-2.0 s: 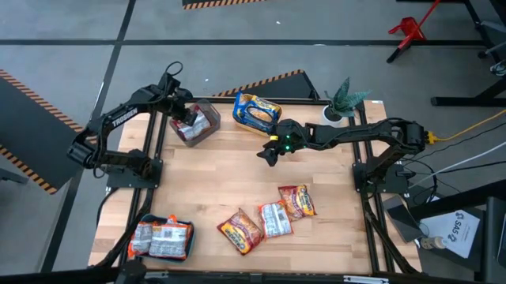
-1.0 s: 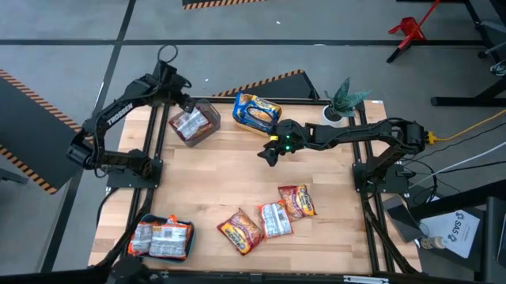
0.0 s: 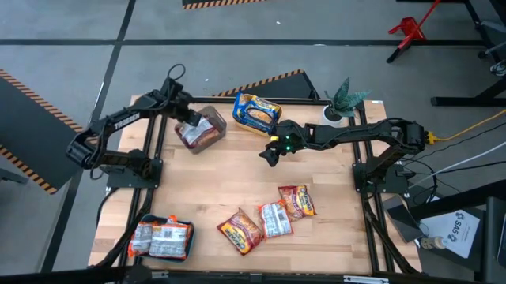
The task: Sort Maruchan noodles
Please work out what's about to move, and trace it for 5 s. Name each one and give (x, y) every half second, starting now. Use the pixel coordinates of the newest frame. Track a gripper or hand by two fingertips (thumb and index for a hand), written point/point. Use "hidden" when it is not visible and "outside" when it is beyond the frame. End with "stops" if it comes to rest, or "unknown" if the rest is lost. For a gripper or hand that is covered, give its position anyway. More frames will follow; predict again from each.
red Maruchan noodle packet: (297, 202) (297, 202) (297, 202) (297, 202) (297, 202) (297, 202) (295, 202) (289, 203) (285, 204) (279, 197) (269, 178)
orange noodle packet with white label: (275, 219) (275, 219) (275, 219) (275, 219) (275, 219) (275, 219) (274, 221) (271, 224) (269, 226) stops
robot's left gripper: (199, 119)/(199, 119) (206, 131)/(206, 131) (216, 129)/(216, 129) (230, 135)/(230, 135) (244, 146)/(245, 148) (247, 156)/(248, 160) (250, 164)/(252, 168) (261, 183)/(262, 186) (267, 187)/(268, 190) (268, 176)/(269, 177) (267, 146)/(268, 146)
robot's right gripper: (259, 155)/(265, 147) (259, 155)/(266, 147) (259, 156)/(265, 148) (279, 168)/(287, 161) (309, 192)/(317, 182) (303, 201)/(314, 196) (298, 201)/(307, 197) (293, 203)/(301, 198) (289, 205)/(296, 199) (289, 196)/(289, 195) (278, 173)/(278, 173)

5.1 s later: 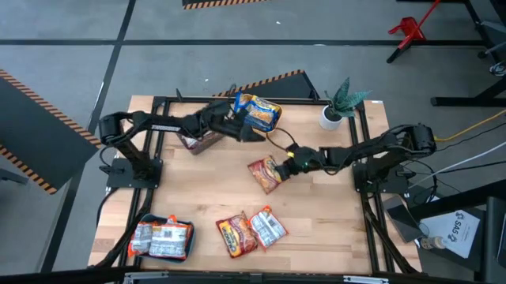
red Maruchan noodle packet: (266, 174) (257, 166) (254, 160) (254, 160) (254, 162) (253, 162) (252, 162) (250, 161) (249, 151) (241, 133) (234, 104)
robot's left gripper: (265, 140)/(266, 140) (253, 139)/(254, 139) (256, 145)/(254, 149) (254, 136)/(254, 139) (254, 146)/(254, 151) (252, 144)/(252, 148) (256, 152)/(255, 158) (256, 154)/(256, 157) (254, 146)/(254, 149) (244, 126)/(243, 128) (235, 96)/(233, 100)
robot's right gripper: (275, 169)/(275, 169) (265, 159)/(265, 159) (263, 152)/(263, 152) (262, 155)/(262, 155) (260, 154)/(260, 154) (260, 155)/(260, 155) (257, 152)/(257, 152) (256, 151)/(256, 151) (256, 147)/(258, 142) (267, 127)/(271, 120) (269, 125)/(275, 118)

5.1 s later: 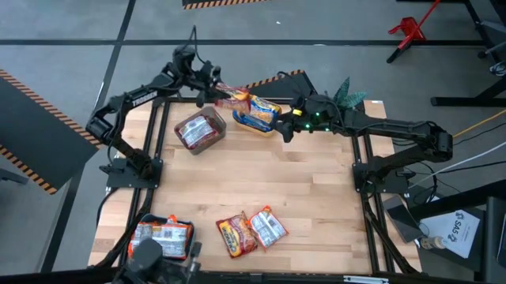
red Maruchan noodle packet: (232, 98) (220, 87) (216, 94) (214, 107) (213, 115) (213, 119) stops
hand on the left: outside (154, 281)/(156, 268) (154, 281)/(154, 268) (157, 280)/(154, 270) (173, 274)/(165, 269) (183, 270)/(174, 264) (190, 266)/(181, 260) (196, 264)/(186, 258) (198, 263)/(186, 256) (193, 263)/(182, 256) (183, 269)/(174, 264)
robot's left gripper: (233, 92)/(231, 96) (219, 80)/(218, 85) (214, 91)/(214, 96) (212, 96)/(210, 102) (212, 107)/(208, 112) (214, 110)/(209, 114) (215, 113)/(211, 117) (218, 116)/(214, 119) (220, 118)/(214, 123) (220, 111)/(213, 118) (214, 100)/(208, 108)

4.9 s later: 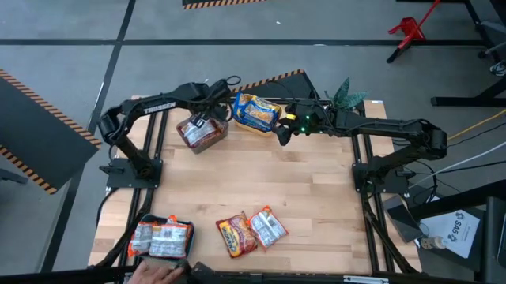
red Maruchan noodle packet: (237, 234) (237, 234) (237, 234) (237, 234) (237, 234) (238, 219) (244, 189) (251, 189) stops
orange noodle packet with white label: (268, 228) (268, 228) (268, 228) (268, 228) (268, 228) (273, 218) (284, 209) stops
robot's left gripper: (215, 102)/(210, 110) (215, 108)/(218, 120) (235, 171)/(237, 181) (235, 192)/(237, 202) (227, 195)/(229, 207) (224, 193)/(226, 204) (228, 181)/(230, 192) (236, 170)/(240, 179) (240, 168)/(245, 173) (239, 166)/(244, 171) (231, 175)/(236, 180)
robot's right gripper: (270, 129)/(277, 122) (271, 145)/(275, 137) (274, 197)/(272, 184) (256, 230)/(252, 216) (243, 250)/(239, 235) (246, 236)/(243, 223) (255, 202)/(255, 190) (258, 202)/(261, 188) (260, 208)/(264, 198) (257, 200)/(260, 195) (252, 183)/(253, 182)

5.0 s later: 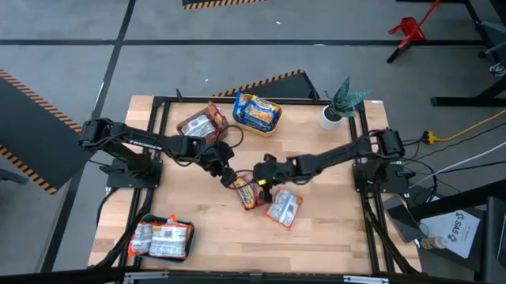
red Maruchan noodle packet: (251, 190) (252, 190) (252, 190) (253, 189) (254, 179) (256, 178) (257, 182) (257, 182) (257, 182) (259, 177) (263, 169)
robot's left gripper: (231, 175)/(236, 180) (231, 178)/(238, 182) (233, 175)/(240, 178) (232, 178)/(239, 182) (232, 178)/(238, 182) (233, 173)/(240, 177) (233, 174)/(240, 177) (233, 178)/(239, 182) (235, 183)/(241, 186) (234, 185)/(240, 189) (232, 173)/(239, 176)
robot's right gripper: (252, 183)/(253, 182) (252, 176)/(252, 176) (270, 179)/(270, 179) (250, 182)/(250, 182) (258, 167)/(258, 167) (257, 164)/(257, 164) (250, 166)/(250, 166) (264, 157)/(264, 157) (254, 167)/(254, 167) (252, 169)/(252, 169) (263, 154)/(263, 154)

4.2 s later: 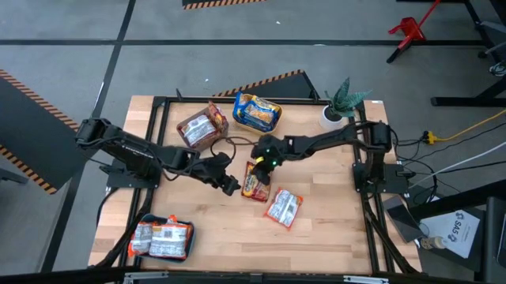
red Maruchan noodle packet: (257, 182) (261, 174) (265, 165) (268, 159) (269, 159) (270, 159) (270, 159) (270, 160) (273, 163) (268, 161) (237, 145)
robot's left gripper: (235, 183)/(241, 187) (235, 184)/(241, 188) (233, 165)/(240, 167) (241, 165)/(246, 164) (242, 166)/(246, 162) (254, 163)/(261, 161) (254, 163)/(264, 161) (262, 163)/(267, 161) (268, 165)/(269, 165) (271, 161)/(272, 161) (239, 140)/(239, 140)
robot's right gripper: (251, 174)/(251, 174) (255, 162)/(255, 162) (264, 145)/(264, 145) (275, 157)/(275, 157) (280, 158)/(280, 158) (279, 161)/(279, 161) (278, 163)/(278, 163) (278, 163)/(278, 163) (281, 164)/(281, 164) (301, 146)/(301, 146) (304, 143)/(304, 143)

